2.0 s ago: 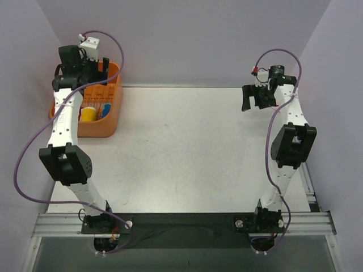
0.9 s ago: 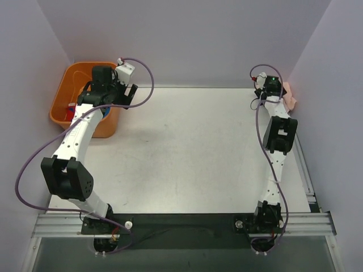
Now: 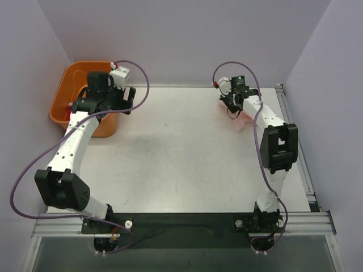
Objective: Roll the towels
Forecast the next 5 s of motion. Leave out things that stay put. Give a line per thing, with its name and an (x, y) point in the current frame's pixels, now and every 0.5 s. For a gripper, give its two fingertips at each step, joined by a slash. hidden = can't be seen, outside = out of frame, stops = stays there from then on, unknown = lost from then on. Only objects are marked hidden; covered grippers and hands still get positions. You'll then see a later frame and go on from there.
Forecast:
pink towel: (240, 115) (172, 149) (168, 151) (179, 155) (184, 158) (184, 158) (184, 158) (185, 157) (192, 151) (195, 154) (198, 156)
robot's left gripper: (114, 99)/(132, 106) (120, 115)/(136, 120) (132, 140)/(140, 143) (133, 147)/(140, 149) (141, 147)/(148, 148) (123, 129)/(131, 130) (119, 134)/(129, 135) (118, 135)/(128, 135) (142, 138)/(151, 141) (167, 125)/(174, 127) (182, 133)/(189, 138)
robot's right gripper: (231, 110)/(232, 109) (204, 128)/(213, 125) (186, 142)/(197, 135) (206, 154)/(207, 154) (194, 145)/(199, 143) (171, 147)/(177, 144) (168, 152)/(174, 149) (171, 149)/(173, 149) (188, 135)/(190, 135) (200, 151)/(201, 151) (203, 148)/(204, 149)

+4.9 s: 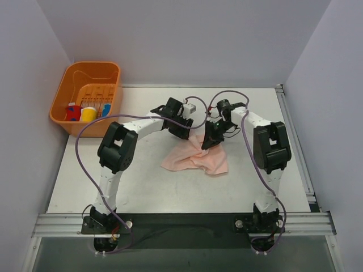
pink towel: (198, 156) (197, 154) (191, 153) (191, 154) (191, 154) (192, 153) (195, 135) (191, 145) (191, 160) (198, 144) (199, 137)
robot's left gripper: (181, 134)/(188, 138) (179, 136)/(179, 136) (155, 143)/(156, 143) (151, 132)/(159, 135) (152, 132)/(159, 135) (157, 135)/(157, 135) (143, 110)/(143, 110) (127, 123)/(127, 123) (133, 130)/(133, 130) (148, 121)/(148, 121) (136, 111)/(145, 114)
robot's right gripper: (202, 149)/(203, 149) (208, 149)/(209, 150) (214, 151)/(215, 151) (218, 146)/(219, 146) (223, 145)/(224, 145) (227, 144)/(228, 144) (255, 128)/(256, 128) (263, 143)/(265, 143) (256, 141)/(257, 141) (247, 122)/(248, 122) (251, 116)/(260, 116)

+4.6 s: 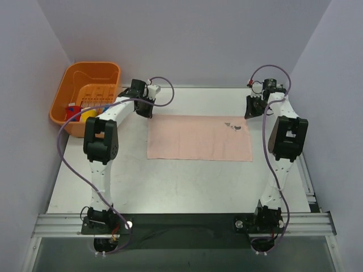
pink towel: (200, 138) (199, 137) (199, 137) (199, 137) (199, 137) (197, 138) (190, 145) (185, 149) stops
robot's left gripper: (150, 116)/(150, 116) (135, 116)/(142, 119) (142, 147)/(142, 147) (149, 152)/(149, 152) (149, 154)/(149, 154) (144, 155)/(144, 155) (138, 162)/(138, 162) (134, 139)/(140, 142) (135, 119)/(141, 121) (132, 122)/(138, 123) (132, 124)/(137, 125)
robot's right gripper: (246, 118)/(248, 117) (254, 117)/(259, 117) (243, 149)/(244, 149) (241, 150)/(242, 150) (245, 153)/(246, 154) (248, 155)/(249, 155) (245, 166)/(246, 165) (244, 144)/(251, 143) (236, 124)/(242, 124) (228, 126)/(233, 125) (231, 130)/(233, 130)

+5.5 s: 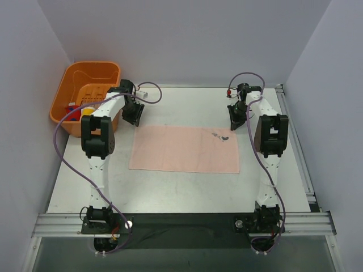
pink towel: (185, 149) (185, 149) (188, 145) (189, 146) (188, 152) (189, 154) stops
robot's left gripper: (133, 124)/(138, 126) (137, 125)/(137, 125) (138, 122)/(138, 122) (134, 126)/(134, 126) (133, 149)/(133, 149) (134, 147)/(134, 147) (133, 158)/(133, 158) (135, 163)/(135, 163) (135, 161)/(135, 161) (130, 157)/(135, 161) (136, 156)/(139, 157)
robot's right gripper: (232, 130)/(233, 130) (232, 129)/(233, 129) (235, 123)/(237, 123) (239, 124)/(241, 124) (240, 146)/(241, 146) (241, 149)/(242, 148) (243, 157)/(244, 157) (242, 160)/(243, 160) (243, 158)/(244, 158) (245, 163)/(251, 159) (239, 161)/(243, 160)

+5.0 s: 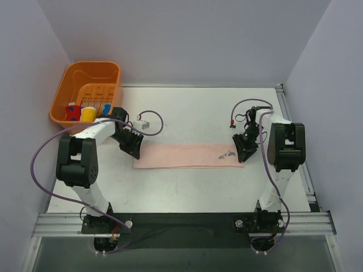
pink towel: (189, 156) (193, 156) (193, 156) (193, 155) (193, 155) (197, 154) (204, 154) (202, 153) (193, 154) (191, 154) (190, 154)
robot's left gripper: (136, 157)/(139, 158) (138, 155)/(141, 157) (141, 148)/(143, 148) (140, 147)/(143, 148) (137, 139)/(145, 142) (136, 140)/(145, 143) (134, 139)/(144, 143) (134, 141)/(144, 145) (132, 145)/(144, 149) (129, 146)/(142, 151) (129, 146)/(142, 151)
robot's right gripper: (240, 162)/(243, 161) (241, 150)/(244, 150) (240, 144)/(242, 144) (243, 136)/(248, 134) (245, 143)/(252, 144) (240, 151)/(247, 152) (250, 152)/(251, 152) (239, 139)/(240, 139) (211, 142)/(212, 142) (200, 145)/(201, 145) (199, 149)/(200, 149)

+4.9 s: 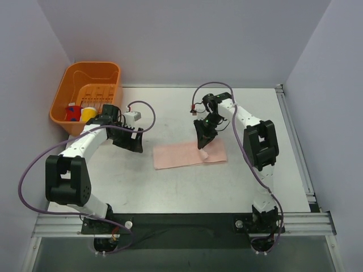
robot's left gripper: (129, 146)/(142, 151) (135, 148)/(144, 151) (157, 162)/(160, 164) (155, 125)/(162, 128) (158, 143)/(164, 145) (167, 134)/(172, 136) (156, 127)/(163, 133) (182, 174)/(183, 186) (187, 176)/(187, 186) (191, 178)/(191, 187) (187, 190)/(187, 190)
robot's right gripper: (199, 148)/(200, 148) (199, 143)/(205, 143) (218, 146)/(219, 146) (203, 164)/(207, 164) (212, 158)/(215, 159) (199, 177)/(202, 178) (197, 153)/(201, 154) (196, 164)/(200, 166) (197, 164)/(200, 165) (197, 164)/(200, 165) (198, 168)/(201, 169)

